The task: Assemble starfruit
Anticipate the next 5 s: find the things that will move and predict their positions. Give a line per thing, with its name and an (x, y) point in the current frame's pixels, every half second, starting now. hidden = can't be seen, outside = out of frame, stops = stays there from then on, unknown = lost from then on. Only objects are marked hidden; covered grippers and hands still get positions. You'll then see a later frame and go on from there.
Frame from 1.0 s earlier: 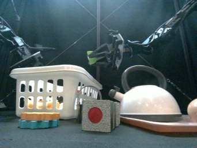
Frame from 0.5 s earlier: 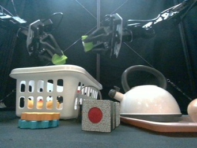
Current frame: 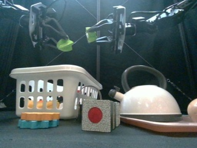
pointed green starfruit piece: (65, 45) (64, 46) (63, 47) (62, 48) (61, 48) (60, 49) (59, 49) (58, 50) (57, 50) (56, 49) (56, 48)
short green starfruit slice: (91, 35) (87, 34) (82, 35) (78, 39) (73, 43) (70, 45) (70, 45) (68, 47) (68, 48) (67, 47) (67, 46)
robot's left gripper: (58, 38) (60, 34) (55, 39) (55, 37) (53, 39) (53, 40) (53, 40) (52, 41) (51, 40) (51, 40) (55, 41)
robot's right gripper: (96, 34) (97, 28) (86, 35) (80, 42) (77, 44) (75, 42) (75, 43) (74, 45) (73, 46) (71, 45) (71, 42)

